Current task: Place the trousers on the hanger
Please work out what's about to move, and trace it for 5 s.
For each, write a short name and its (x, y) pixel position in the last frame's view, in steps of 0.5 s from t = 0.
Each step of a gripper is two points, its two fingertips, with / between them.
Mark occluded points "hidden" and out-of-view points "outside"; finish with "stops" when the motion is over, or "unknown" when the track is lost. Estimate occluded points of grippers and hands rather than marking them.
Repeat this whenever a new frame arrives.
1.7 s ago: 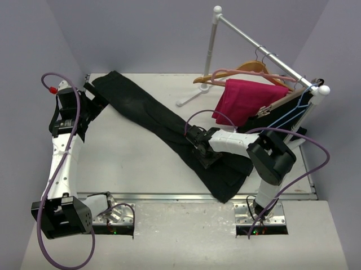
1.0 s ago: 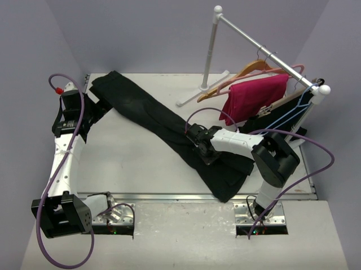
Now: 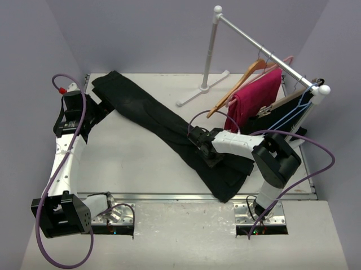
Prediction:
black trousers: (175, 134) (175, 134) (174, 136) (174, 136) (174, 137) (173, 138) (155, 147) (153, 148) (153, 147) (152, 147) (156, 144)
robot's left gripper: (99, 115)/(115, 104) (99, 115)/(116, 104) (99, 115)/(116, 105) (104, 123)/(117, 110) (110, 123)/(121, 109) (116, 106)/(117, 104) (99, 100)/(100, 99) (88, 95)/(100, 80) (95, 113)/(111, 102) (103, 119)/(120, 111) (102, 121)/(119, 112)
robot's right gripper: (215, 166)/(217, 165) (217, 166)/(217, 166) (211, 176)/(211, 176) (211, 181)/(220, 174) (204, 166)/(213, 162) (203, 172)/(211, 167) (176, 187)/(183, 180) (167, 167)/(174, 162) (167, 153)/(173, 149) (170, 150)/(170, 150) (178, 139)/(178, 139)

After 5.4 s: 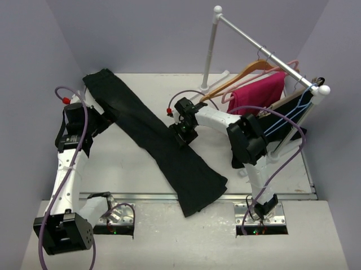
wooden hanger: (249, 78) (242, 84) (250, 80) (249, 80) stops
robot's left gripper: (103, 122)/(120, 113) (111, 94)/(124, 82) (126, 93)/(137, 86) (126, 96)/(134, 92) (128, 101)/(133, 99) (131, 100)/(131, 100) (129, 86)/(129, 86) (119, 86)/(135, 81) (107, 90)/(121, 82) (103, 90)/(115, 79) (105, 82)/(117, 71)
robot's right gripper: (178, 149)/(187, 144) (170, 163)/(183, 151) (182, 172)/(197, 162) (184, 171)/(199, 161) (184, 171)/(199, 161) (184, 171)/(199, 161) (184, 171)/(199, 161) (184, 171)/(199, 161) (185, 172)/(199, 162) (188, 177)/(203, 167) (191, 178)/(206, 168)

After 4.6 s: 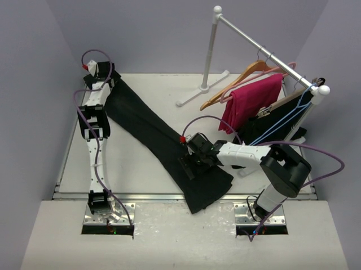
black trousers: (161, 140) (161, 140) (162, 140) (164, 141) (167, 143) (167, 142) (166, 141) (166, 141) (167, 142) (142, 128) (145, 132)
robot's left gripper: (102, 89)/(114, 79) (104, 74)/(116, 62) (91, 75)/(104, 59) (102, 96)/(116, 83) (97, 92)/(107, 80) (98, 92)/(107, 80) (93, 94)/(103, 82) (98, 84)/(103, 78) (102, 84)/(103, 83) (71, 40)/(73, 39) (98, 56)/(100, 56)
robot's right gripper: (189, 178)/(204, 168) (189, 175)/(204, 165) (188, 192)/(200, 178) (202, 199)/(214, 184) (200, 194)/(212, 179) (204, 200)/(215, 184) (202, 200)/(213, 184) (197, 195)/(207, 179) (196, 187)/(209, 173) (189, 178)/(203, 168) (174, 169)/(188, 160)

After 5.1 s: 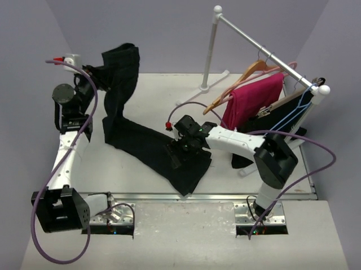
black trousers: (148, 134) (158, 137) (163, 147) (164, 156) (164, 156) (165, 156) (174, 156) (178, 159) (180, 159) (181, 161) (181, 162)
wooden hanger: (248, 80) (248, 86) (251, 86) (251, 85) (248, 85) (248, 85) (249, 85) (237, 78) (217, 56) (224, 53) (213, 51)
robot's left gripper: (109, 63)/(112, 64) (143, 91)/(145, 92) (159, 114)/(167, 120) (145, 102)/(163, 107) (115, 138)/(130, 125) (115, 140)/(129, 126) (117, 139)/(131, 127) (120, 141)/(134, 131) (131, 139)/(132, 138) (131, 143)/(132, 142) (131, 146)/(132, 145)
robot's right gripper: (174, 167)/(188, 158) (186, 163)/(202, 153) (194, 164)/(209, 154) (196, 161)/(212, 152) (189, 161)/(206, 155) (198, 158)/(198, 158) (210, 166)/(211, 165) (197, 163)/(214, 157) (154, 144)/(168, 135) (145, 147)/(159, 136) (146, 131)/(155, 123)

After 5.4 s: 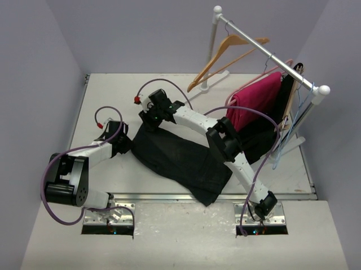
wooden hanger: (227, 55) (226, 57) (217, 56) (221, 60) (233, 67) (233, 67) (233, 66) (233, 66) (229, 62) (227, 59) (219, 72)
robot's left gripper: (132, 146)/(133, 146) (131, 145)/(132, 145) (130, 144)/(131, 143) (116, 150)/(132, 139) (113, 122)/(130, 112) (113, 121)/(131, 112) (118, 125)/(137, 119) (119, 136)/(138, 132) stops
robot's right gripper: (145, 129)/(148, 125) (149, 126)/(149, 126) (153, 124)/(156, 122) (160, 110)/(172, 102) (160, 135)/(176, 126) (149, 132)/(166, 121) (174, 96)/(198, 91) (202, 69)/(224, 72) (217, 82)/(218, 82) (219, 76)/(220, 76) (212, 86)/(213, 86)

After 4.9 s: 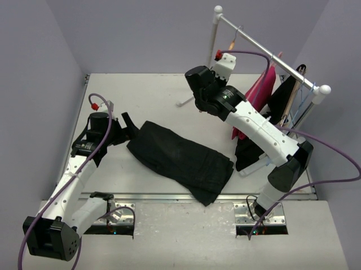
black trousers: (181, 161) (181, 161) (181, 161) (176, 157) (159, 152) (154, 150) (161, 151) (162, 148) (172, 149) (177, 150) (180, 152)
wooden hanger: (222, 65) (199, 119) (198, 146) (201, 149) (185, 150) (169, 147) (172, 140) (165, 143) (167, 146) (175, 144) (180, 143)
robot's left gripper: (120, 134)/(138, 131) (118, 138)/(137, 132) (130, 136)/(147, 132) (140, 140)/(140, 139) (113, 143)/(114, 142) (111, 152)/(111, 151) (117, 150)/(118, 149) (123, 138)/(124, 137) (146, 139)/(146, 138) (165, 147)/(165, 146) (177, 154)/(182, 148)
robot's right gripper: (214, 84)/(214, 84) (195, 132)/(196, 132) (196, 171)/(197, 171) (210, 176)/(211, 176) (198, 174)/(199, 174) (158, 169)/(159, 169) (174, 174)/(174, 174) (171, 175)/(171, 175) (170, 172)/(171, 172) (176, 171)/(177, 171) (182, 170)/(183, 170)

